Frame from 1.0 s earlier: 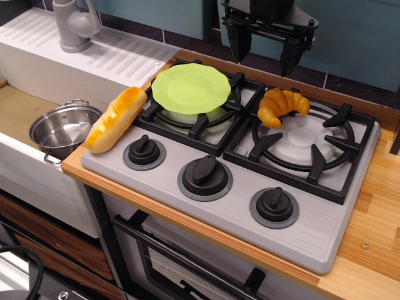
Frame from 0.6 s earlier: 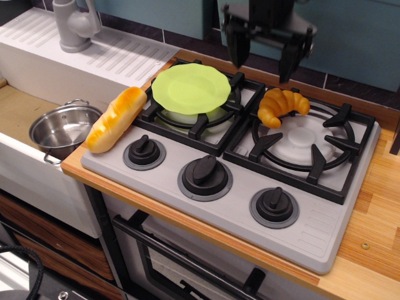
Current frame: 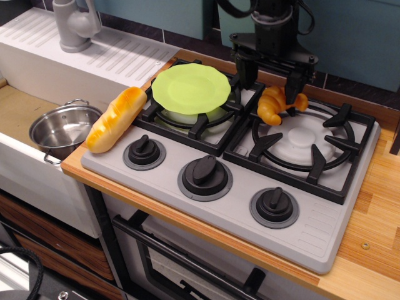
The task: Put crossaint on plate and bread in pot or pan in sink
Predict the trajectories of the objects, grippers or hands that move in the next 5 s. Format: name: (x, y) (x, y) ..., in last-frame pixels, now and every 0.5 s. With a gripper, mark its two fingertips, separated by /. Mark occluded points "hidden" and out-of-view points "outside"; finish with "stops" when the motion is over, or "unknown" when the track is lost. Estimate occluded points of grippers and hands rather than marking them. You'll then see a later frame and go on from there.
orange toy croissant: (281, 104) (279, 97) (280, 96) (270, 70) (250, 29) (211, 28) (188, 77) (197, 89) (201, 92) stops
black robot gripper: (246, 88)/(289, 104) (253, 97)/(291, 113) (256, 96)/(287, 107) (244, 69)/(276, 77) (224, 29)/(256, 37) (188, 27)/(217, 34) (166, 78)/(192, 86) (171, 90)/(206, 102) (171, 73)/(209, 86) (171, 56)/(207, 69) (170, 56)/(207, 70)

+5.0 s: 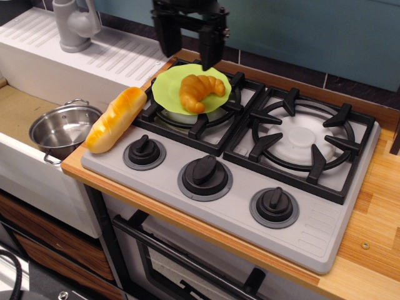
long toy bread loaf: (116, 119) (116, 119) (116, 119) (116, 119) (116, 119) (112, 119) (100, 122) (79, 62) (65, 85) (67, 110) (71, 121)
black robot gripper: (170, 56)/(207, 70) (135, 57)/(171, 72) (104, 66)/(141, 81) (101, 85)/(137, 100) (98, 102)/(134, 116) (92, 117)/(129, 132) (78, 121)/(117, 136) (57, 60)/(94, 78) (46, 84)/(81, 99) (48, 108)/(82, 120) (49, 112)/(80, 119)

